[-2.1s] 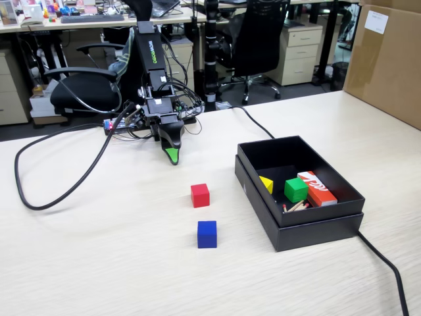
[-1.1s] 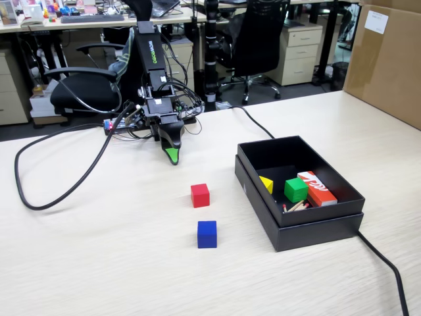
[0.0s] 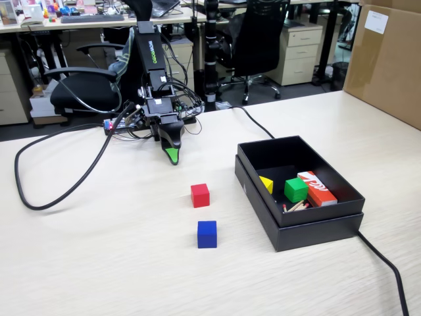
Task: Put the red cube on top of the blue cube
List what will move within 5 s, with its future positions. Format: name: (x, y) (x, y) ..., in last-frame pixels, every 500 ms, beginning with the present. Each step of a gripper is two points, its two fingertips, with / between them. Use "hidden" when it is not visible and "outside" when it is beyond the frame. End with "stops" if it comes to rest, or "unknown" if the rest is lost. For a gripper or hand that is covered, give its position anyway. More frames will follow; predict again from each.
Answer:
red cube: (200, 196) (200, 196) (200, 196) (200, 196) (200, 196) (200, 196) (200, 196) (200, 193) (202, 183) (204, 172) (204, 178)
black robot gripper: (178, 147)/(175, 164) (178, 147)/(175, 164) (178, 148)/(175, 162) (183, 150)/(179, 156) (191, 154)/(186, 156) (195, 174)/(191, 170) (200, 194)/(196, 184) (203, 208)/(199, 194) (204, 196)/(200, 184) (204, 184)/(201, 174) (204, 190)/(202, 179)

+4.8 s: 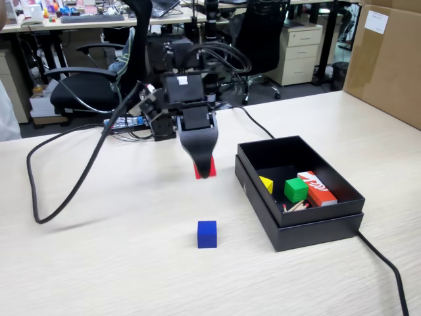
red cube: (205, 166) (204, 195) (204, 209) (206, 212) (207, 216) (208, 218) (209, 220) stops
black robot gripper: (205, 177)/(202, 168) (203, 208)/(201, 195) (204, 223)/(202, 208) (205, 226)/(204, 211) (207, 230)/(205, 215) (207, 212)/(203, 201) (207, 193)/(201, 187) (207, 175)/(199, 174) (194, 164)/(188, 165) (184, 157)/(179, 159) (185, 151)/(182, 165)

